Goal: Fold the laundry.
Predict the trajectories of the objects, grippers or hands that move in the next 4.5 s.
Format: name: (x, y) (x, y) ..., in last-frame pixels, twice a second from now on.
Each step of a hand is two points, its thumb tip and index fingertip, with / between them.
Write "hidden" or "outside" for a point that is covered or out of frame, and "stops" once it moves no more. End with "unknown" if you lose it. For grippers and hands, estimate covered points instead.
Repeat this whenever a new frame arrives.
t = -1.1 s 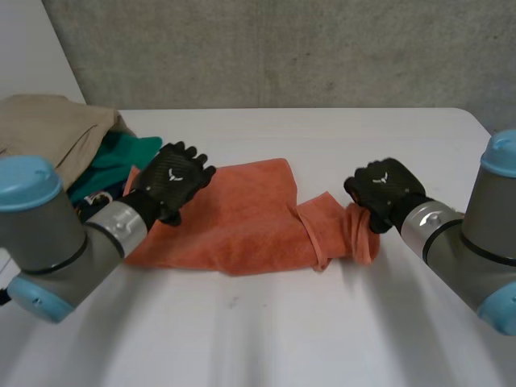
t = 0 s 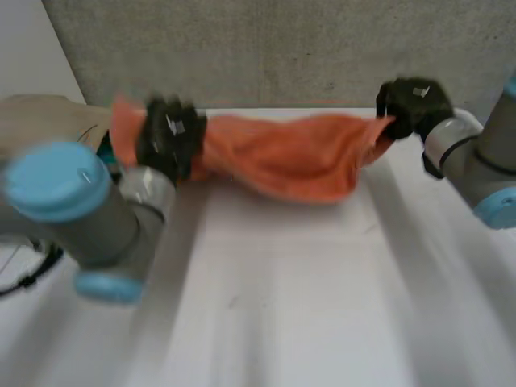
orange towel: (262, 153) (270, 172) (278, 191) (286, 210) (287, 190) (288, 171) (289, 179) (290, 193) (278, 168) (286, 155)
left robot hand: (189, 168)/(201, 141) (156, 175)/(167, 153) (124, 183)/(134, 165) (92, 191)/(101, 177) (111, 179)/(117, 164) (131, 166)/(133, 151) (129, 168)/(130, 153) (122, 173)/(123, 159) (68, 169)/(72, 152) (111, 123)/(119, 106)
right robot hand: (388, 131)/(381, 118) (414, 149)/(406, 135) (440, 166)/(430, 152) (467, 184)/(454, 168) (450, 182)/(439, 167) (432, 179)/(424, 166) (424, 207)/(412, 193) (417, 243)/(400, 227) (514, 154)/(509, 136) (485, 101)/(476, 85)

